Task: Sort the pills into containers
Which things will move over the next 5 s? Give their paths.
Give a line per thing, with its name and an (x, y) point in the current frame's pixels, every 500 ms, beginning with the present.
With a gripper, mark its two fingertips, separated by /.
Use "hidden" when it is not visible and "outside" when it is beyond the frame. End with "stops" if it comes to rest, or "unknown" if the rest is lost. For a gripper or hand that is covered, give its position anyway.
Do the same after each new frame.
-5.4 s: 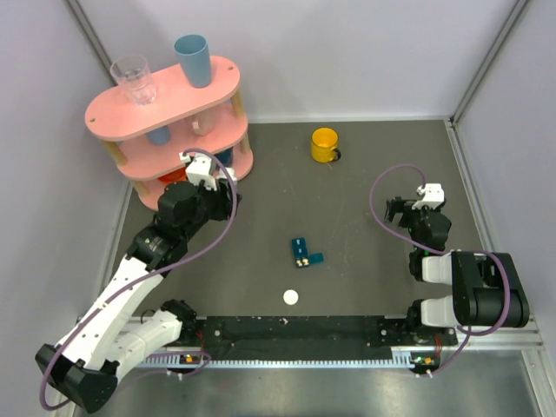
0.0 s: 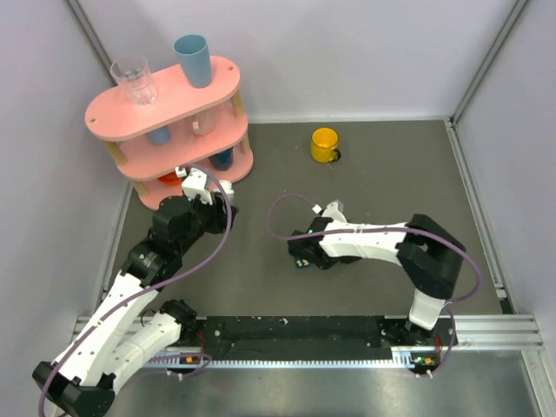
robot's right gripper: (369, 247)/(369, 247) (360, 249)/(361, 249) (353, 255)/(355, 254) (352, 248)/(356, 247) (378, 264)/(378, 264) (360, 260)/(360, 260) (357, 256)/(358, 256) (357, 263)/(357, 263) stops

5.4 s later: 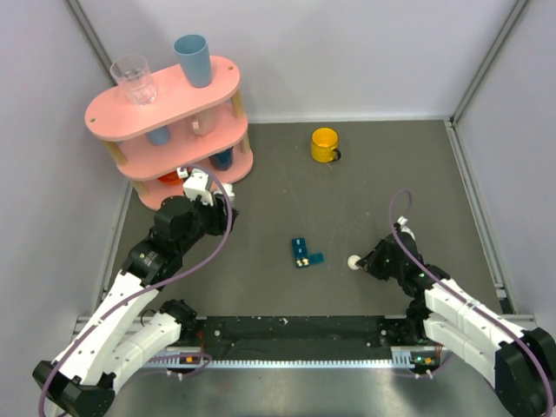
robot's right gripper: (358, 263)/(358, 263) (360, 264)/(360, 264) (363, 265)/(363, 265) (368, 263)/(368, 263) (369, 265)/(369, 265) (367, 265)/(367, 265) (366, 267)/(366, 267) (366, 269)/(366, 269) (366, 270)/(366, 270) (360, 263)/(360, 263) (358, 262)/(358, 262)

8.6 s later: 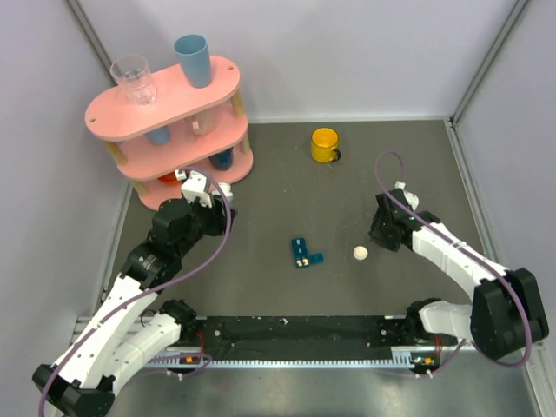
white bottle cap: (361, 253) (354, 251) (349, 251) (345, 254) (345, 254) (344, 253) (342, 251) (340, 249) (338, 246) (336, 244) (334, 242)
robot's right gripper: (370, 239)/(382, 244) (360, 251)/(365, 254) (350, 247)/(356, 250) (356, 249)/(359, 251) (351, 244)/(351, 244) (353, 253)/(354, 253) (354, 251)/(354, 252) (358, 252)/(358, 252) (359, 256)/(359, 256) (340, 242)/(341, 242) (333, 242)/(334, 242)

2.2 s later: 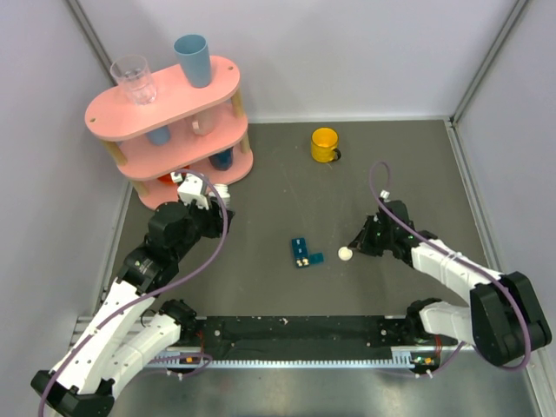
white bottle cap: (345, 254) (343, 252) (341, 250) (339, 248) (337, 246) (335, 244) (333, 242) (331, 240) (329, 238) (327, 236) (326, 234)
robot's right gripper: (349, 246)/(350, 246) (355, 251)/(355, 251) (352, 245)/(353, 245) (359, 256)/(359, 256) (355, 250)/(355, 250) (336, 243)/(336, 243) (333, 243)/(333, 243) (332, 244)/(332, 244) (333, 246)/(333, 246) (331, 250)/(331, 250) (325, 239)/(325, 239)

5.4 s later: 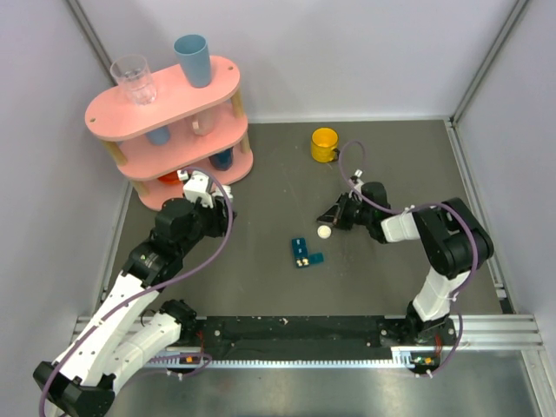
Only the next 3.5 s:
robot's right gripper: (317, 219)/(317, 219) (322, 226)/(322, 227) (328, 227)/(328, 227) (330, 228)/(330, 228) (332, 230)/(332, 230) (333, 232)/(333, 232) (335, 232)/(335, 232) (337, 237)/(337, 238)

